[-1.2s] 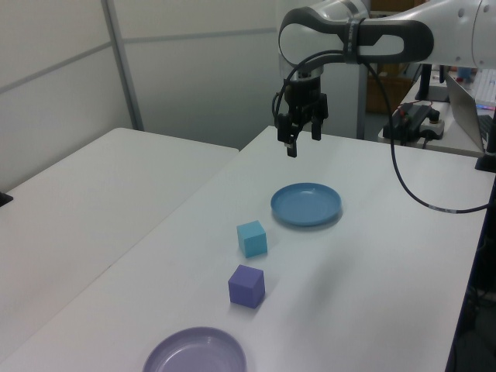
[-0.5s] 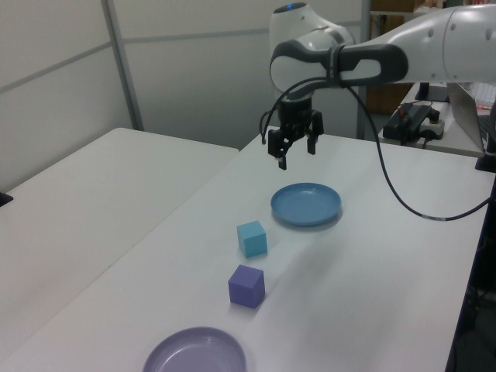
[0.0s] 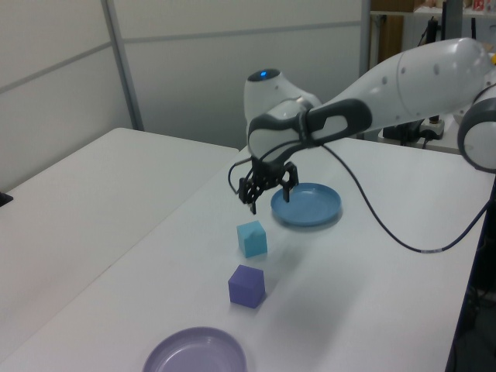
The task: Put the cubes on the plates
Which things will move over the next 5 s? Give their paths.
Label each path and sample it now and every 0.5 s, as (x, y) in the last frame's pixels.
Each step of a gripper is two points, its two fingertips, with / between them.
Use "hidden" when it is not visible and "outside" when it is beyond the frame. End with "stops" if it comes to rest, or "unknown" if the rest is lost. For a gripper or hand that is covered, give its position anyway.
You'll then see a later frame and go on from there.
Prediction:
light blue cube: (252, 239) (252, 239) (251, 239) (251, 239) (251, 239) (257, 233) (261, 199) (301, 188) (308, 192) (307, 197) (307, 197)
gripper: (286, 201)/(256, 212) (271, 223)/(241, 233) (270, 222)/(240, 232) (269, 219)/(238, 229) (271, 241)/(241, 253) (268, 236)/(249, 243) (273, 204)/(255, 208) (314, 183)/(298, 189) (324, 190)/(297, 201) (281, 201)/(255, 217) (244, 257)/(223, 285)

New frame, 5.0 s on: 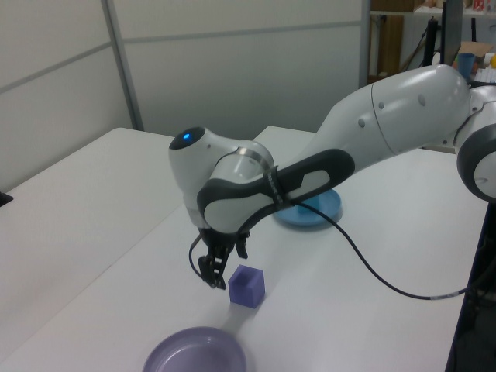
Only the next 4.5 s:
purple cube: (246, 286) (249, 285) (248, 275) (232, 284) (206, 334) (194, 363) (189, 368) stops
gripper: (244, 257)/(223, 285) (255, 266)/(240, 295) (262, 280)/(253, 300) (238, 262)/(227, 282) (214, 328)/(204, 354) (203, 346)/outside (208, 289)/(185, 326) (259, 200)/(235, 230) (298, 160)/(273, 181) (305, 158)/(282, 175)

